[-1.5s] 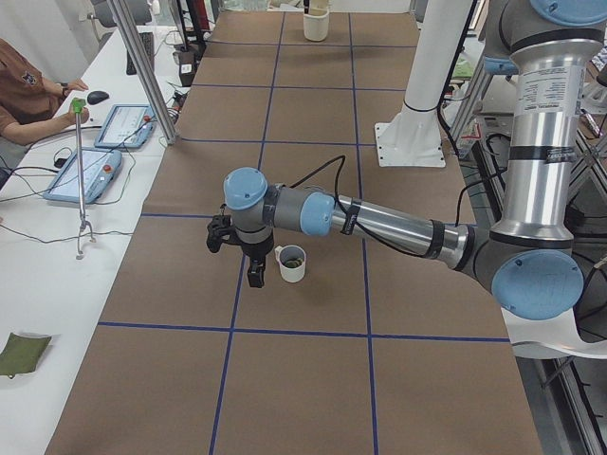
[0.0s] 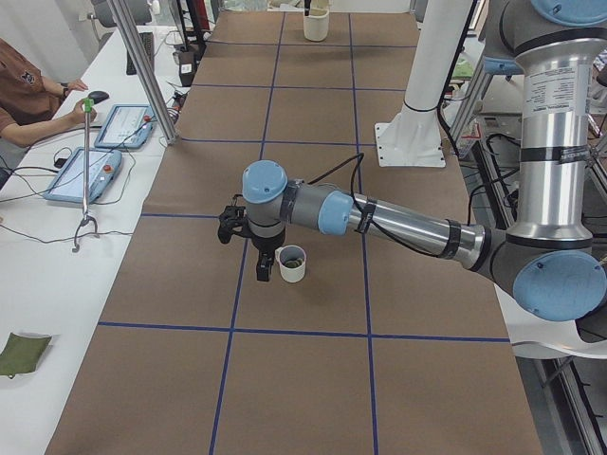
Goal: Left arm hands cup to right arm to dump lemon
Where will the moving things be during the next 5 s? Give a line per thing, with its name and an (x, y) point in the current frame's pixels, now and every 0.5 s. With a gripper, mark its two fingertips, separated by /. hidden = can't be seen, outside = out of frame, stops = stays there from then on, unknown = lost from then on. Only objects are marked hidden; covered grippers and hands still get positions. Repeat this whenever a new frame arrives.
white mug: (291, 264) (291, 264) (291, 264) (291, 264) (284, 244) (277, 224) (270, 202) (267, 170) (264, 138) (263, 108) (275, 99)
robot's left gripper: (266, 278)/(273, 248) (268, 264)/(274, 235) (279, 269)/(285, 243) (286, 283)/(292, 258) (286, 286)/(291, 266) (286, 258)/(286, 256) (268, 208)/(268, 207) (265, 158)/(265, 157) (264, 125)/(264, 125) (267, 110)/(267, 110) (279, 100)/(278, 100)
robot's right gripper: (307, 19)/(308, 13) (306, 20)/(306, 14) (306, 24)/(306, 18) (305, 27)/(304, 21) (306, 29)/(305, 24) (304, 33)/(303, 27) (294, 42)/(295, 38) (282, 63)/(283, 59) (284, 80)/(283, 76) (298, 97)/(294, 88) (301, 105)/(297, 94)

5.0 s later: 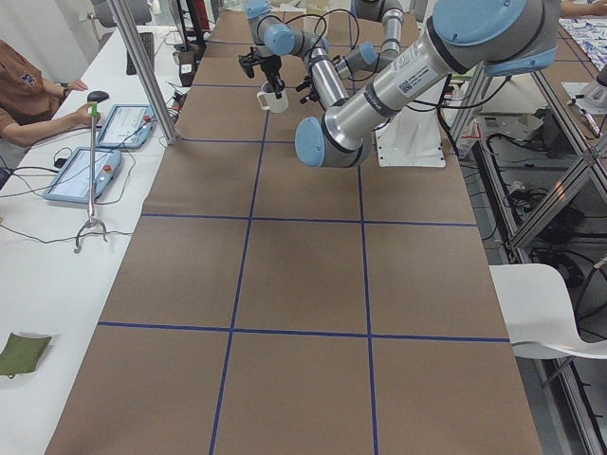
white mug: (275, 99) (281, 99) (286, 99) (291, 98) (294, 97) (296, 97) (296, 97) (296, 97) hidden hidden hidden
robot's left gripper: (279, 100)/(279, 99) (288, 99)/(288, 98) (292, 99)/(292, 99) (296, 99)/(295, 98) (300, 98)/(299, 97) (301, 96)/(301, 96) (301, 96)/(301, 95) (299, 91)/(293, 83) (288, 84)/(278, 70) (276, 96)/(267, 82) (269, 109)/(261, 95)
robot's right gripper: (301, 105)/(297, 94) (299, 105)/(295, 93) (298, 106)/(295, 94) (298, 106)/(295, 94) (298, 106)/(295, 94) (297, 107)/(294, 94) (297, 106)/(293, 95) (297, 107)/(293, 95) (292, 104)/(289, 92) (281, 81)/(281, 70) (288, 50)/(289, 44)

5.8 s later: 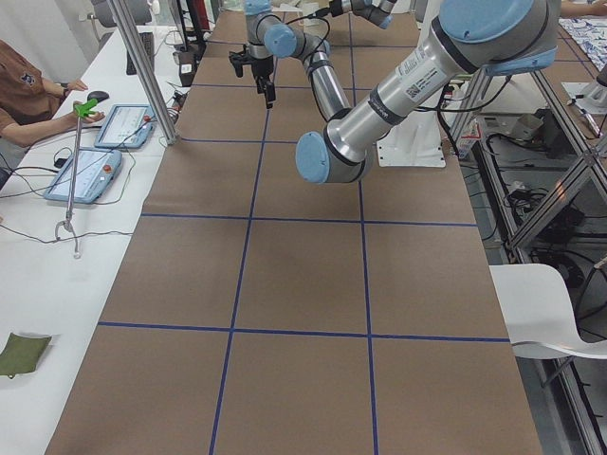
robot's left gripper: (269, 110)/(261, 96) (270, 108)/(262, 94) (270, 108)/(262, 94) (269, 107)/(261, 93) (267, 106)/(259, 92) (265, 105)/(257, 91) (263, 102)/(255, 87) (263, 99)/(255, 85) (265, 99)/(256, 85) (265, 100)/(257, 86) (261, 107)/(254, 93)
robot's right gripper: (310, 17)/(310, 18) (312, 7)/(313, 11) (313, 3)/(314, 11) outside/(316, 12) outside/(318, 11) outside/(317, 10) outside/(318, 6) outside/(318, 6) outside/(311, 15) (289, 13)/(294, 30) (269, 38)/(274, 48)

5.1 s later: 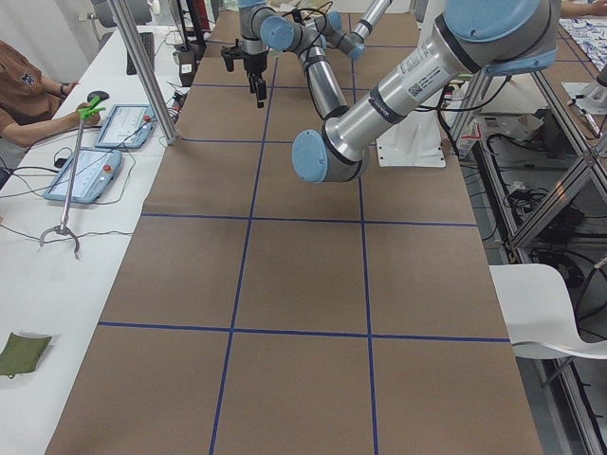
robot's left gripper: (260, 110)/(254, 96) (263, 109)/(257, 95) (273, 105)/(267, 91) (286, 105)/(280, 92) (289, 107)/(285, 95) (293, 109)/(289, 100) (296, 110)/(293, 102) stops
robot's right gripper: (266, 50)/(270, 57) (272, 93)/(275, 90) (277, 113)/(280, 104) (282, 119)/(285, 108) stops

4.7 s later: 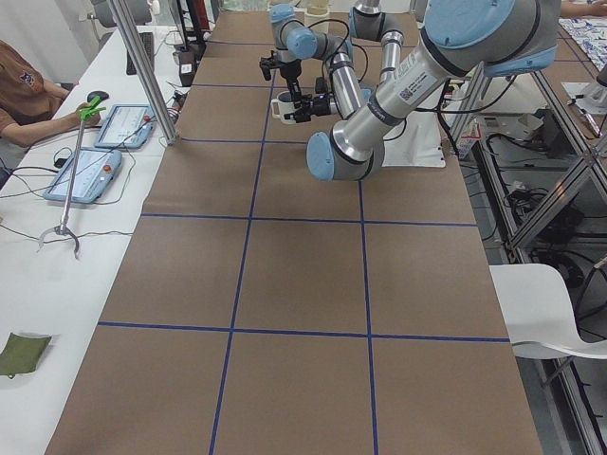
white mug: (286, 110) (287, 109) (288, 108) (286, 101) (283, 108) (282, 144) (280, 180) (280, 209) (282, 234) (283, 257) (286, 258)
robot's left gripper: (298, 110)/(296, 104) (298, 109)/(296, 105) (298, 107)/(297, 106) (297, 101)/(296, 100) (290, 91)/(289, 91) (284, 115)/(284, 114) (282, 168)/(283, 167) (280, 223)/(280, 222) (281, 260)/(281, 259) (281, 263)/(282, 261) (286, 261)/(286, 260)
robot's right gripper: (285, 119)/(287, 108) (286, 120)/(287, 108) (286, 119)/(288, 108) (290, 122)/(291, 109) (291, 123)/(293, 110) (280, 120)/(282, 108) (261, 103)/(262, 92) (259, 78)/(258, 67) (271, 51)/(269, 41) stops

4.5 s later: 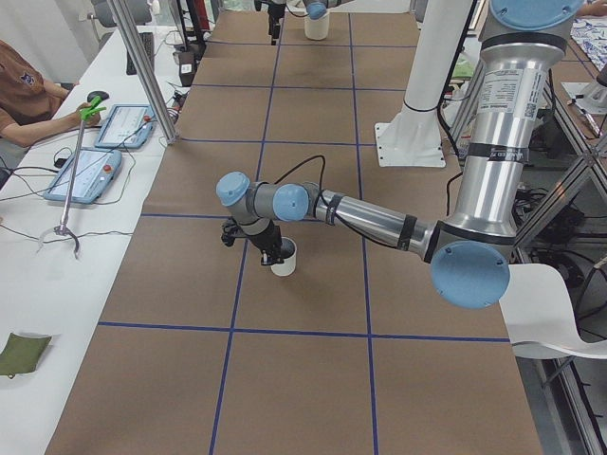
robot's left gripper: (281, 263)/(281, 262) (285, 261)/(286, 260) (286, 261)/(288, 256) (262, 259)/(270, 233) (241, 295)/(251, 263) (240, 306)/(251, 274) (241, 305)/(250, 272) (241, 301)/(249, 269) (242, 298)/(251, 265) (246, 300)/(254, 267) (250, 296)/(258, 264)
robot's right gripper: (274, 48)/(271, 38) (274, 49)/(271, 39) (274, 50)/(272, 40) (274, 40)/(273, 31) (280, 21)/(278, 13) (289, 10)/(287, 1) (296, 13)/(296, 5) stops

